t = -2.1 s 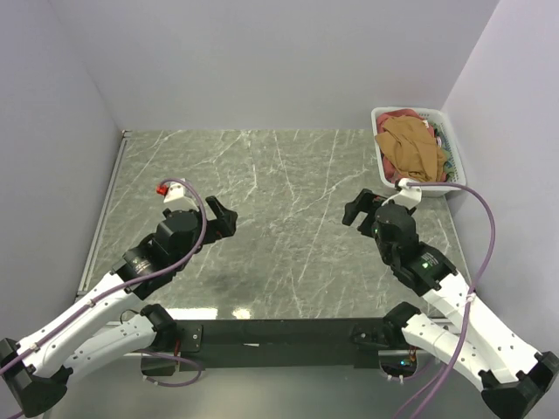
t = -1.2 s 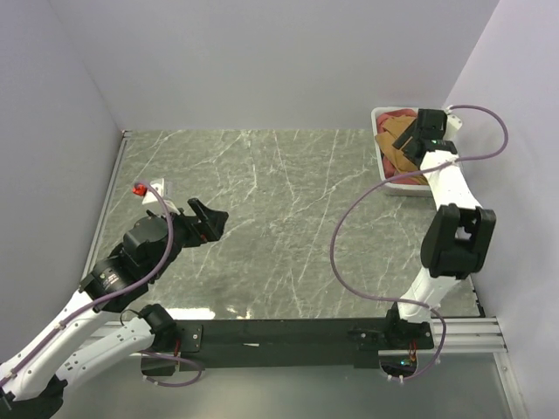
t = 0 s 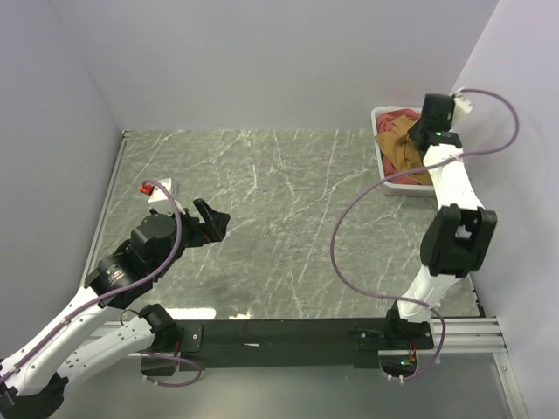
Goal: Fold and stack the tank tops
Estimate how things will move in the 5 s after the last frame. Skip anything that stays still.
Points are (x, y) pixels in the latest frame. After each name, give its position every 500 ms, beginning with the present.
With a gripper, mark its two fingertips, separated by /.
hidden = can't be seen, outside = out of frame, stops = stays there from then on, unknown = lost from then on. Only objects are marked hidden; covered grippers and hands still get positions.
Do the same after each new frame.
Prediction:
brown tank top: (407, 149) (374, 112) (304, 195) (312, 228) (311, 227) (311, 227) (309, 224) (292, 206) (266, 189) (261, 118) (271, 153)
robot's left gripper: (199, 219)/(228, 215) (187, 212)/(215, 206) (190, 213)/(217, 205) (210, 237)/(235, 229) (251, 255)/(270, 252) (281, 255)/(299, 254) (291, 252)/(292, 252) (271, 192)/(271, 192) (240, 162)/(240, 162) (219, 73)/(219, 73) (231, 178)/(239, 176)
robot's right gripper: (420, 134)/(420, 134) (375, 79)/(375, 79) (330, 105)/(331, 105) (308, 190)/(328, 195) (339, 257)/(346, 261) (345, 278)/(354, 285) (346, 288)/(346, 288) (339, 192)/(339, 192) (344, 152)/(344, 152) (330, 61)/(330, 61) (335, 197)/(335, 197)

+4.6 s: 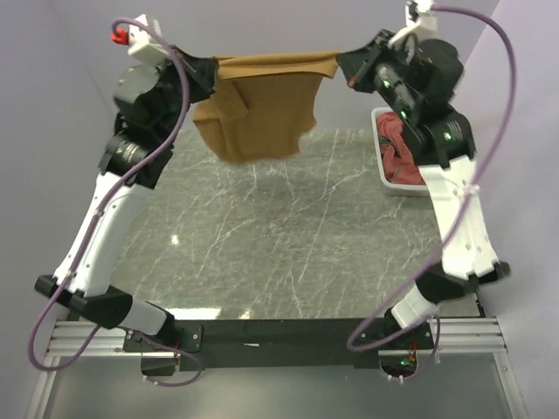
brown tank top: (260, 105) (273, 164) (281, 201) (281, 201) (281, 201) (278, 206) (277, 211) (281, 219) stops
robot's left gripper: (214, 60)/(214, 60) (227, 211)/(242, 205) (216, 238)/(225, 232) (214, 252)/(222, 247) (219, 251)/(219, 251) (215, 255)/(215, 255) (216, 259)/(216, 259) (217, 272)/(226, 265) (198, 206)/(210, 194) (178, 172)/(186, 162) (182, 173)/(190, 164)
robot's right gripper: (339, 57)/(339, 57) (341, 226)/(341, 226) (343, 224)/(354, 229) (348, 240)/(358, 244) (347, 240)/(355, 244) (345, 251)/(350, 254) (354, 249)/(354, 249) (356, 257)/(364, 261) (273, 260)/(276, 260) (213, 281)/(218, 279) (215, 284)/(222, 281)

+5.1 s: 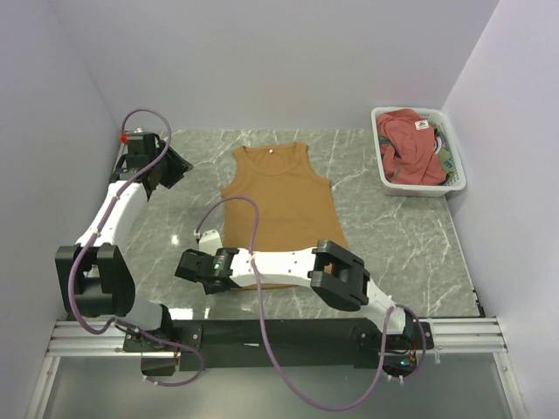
brown tank top: (281, 222) (281, 222) (283, 222) (285, 223) (284, 223) (272, 226) (261, 231) (267, 233) (272, 233) stops
robot's left gripper: (183, 175)/(191, 166) (187, 181)/(194, 172) (204, 207)/(212, 198) (218, 206)/(225, 200) (224, 204)/(224, 203) (210, 199)/(210, 199) (204, 195)/(204, 195) (245, 189)/(245, 189) (252, 193)/(252, 193) (247, 192)/(261, 185) (200, 169)/(208, 163)
robot's right gripper: (214, 285)/(222, 282) (220, 284)/(220, 284) (241, 295)/(241, 295) (240, 296)/(240, 296) (239, 295)/(239, 295) (221, 295)/(221, 295) (225, 298)/(225, 298) (256, 293)/(256, 293) (269, 297)/(269, 297) (270, 297)/(277, 297) (242, 285)/(248, 284)

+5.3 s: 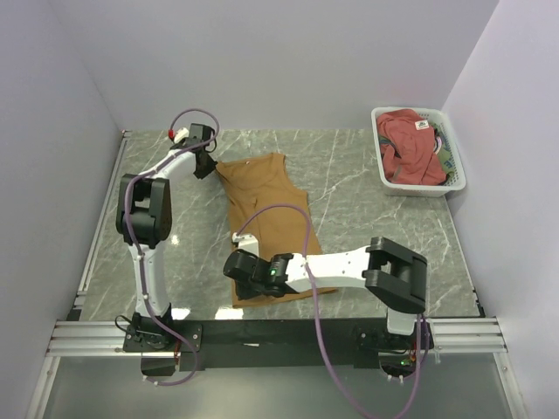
robot's left gripper: (207, 174)/(208, 172) (215, 167)/(217, 165) (230, 161)/(234, 158) (232, 156)/(239, 151) (215, 127)/(231, 116) (252, 156)/(263, 149) (290, 253)/(300, 253) (309, 281)/(319, 283) (313, 298)/(319, 300) (310, 301)/(310, 301) (293, 294)/(293, 294)
robot's right gripper: (238, 292)/(242, 291) (234, 298)/(238, 296) (233, 301)/(237, 299) (217, 303)/(221, 301) (209, 273)/(220, 268) (289, 201)/(300, 203) (299, 204)/(309, 207) (303, 206)/(303, 206) (307, 208)/(307, 208) (316, 213)/(316, 213) (310, 201)/(310, 201)

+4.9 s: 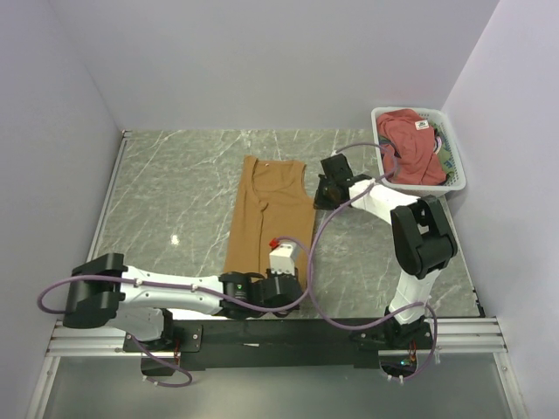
brown tank top: (272, 237) (264, 235) (262, 235) stops
robot's left gripper: (303, 294)/(303, 294) (271, 296)/(271, 296) (260, 299)/(260, 299) (255, 302)/(255, 302) (254, 300)/(256, 299) (252, 282)/(261, 281) (279, 275)/(279, 275) (281, 285)/(281, 285) (276, 291)/(276, 291) (272, 296)/(272, 296) (274, 303)/(274, 303)
robot's right gripper: (316, 207)/(316, 207) (285, 200)/(285, 200) (273, 202)/(273, 202) (269, 206)/(270, 206) (265, 208)/(273, 207) (262, 191)/(274, 189) (308, 160)/(317, 162) (293, 158)/(303, 163) (298, 165)/(305, 169) (308, 174)/(308, 174) (299, 166)/(304, 167)

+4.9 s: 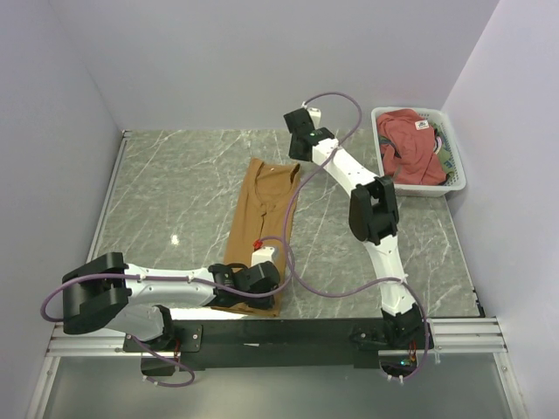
robot's left gripper: (273, 302)/(273, 302) (274, 304)/(274, 304) (274, 303)/(274, 303) (274, 303)/(274, 303) (274, 303)/(274, 303) (290, 275)/(290, 275) (223, 281)/(236, 272) (201, 303)/(218, 288) (205, 301)/(218, 290) (219, 296)/(219, 296) (227, 299)/(227, 299)
robot's right gripper: (299, 157)/(302, 157) (297, 174)/(306, 176) (297, 172)/(301, 173) (285, 168)/(286, 168) (281, 166)/(283, 166) (286, 140)/(296, 145) (290, 263)/(299, 265) (283, 309)/(293, 312) (274, 310)/(284, 315) (271, 312)/(276, 315) (288, 315)/(288, 315)

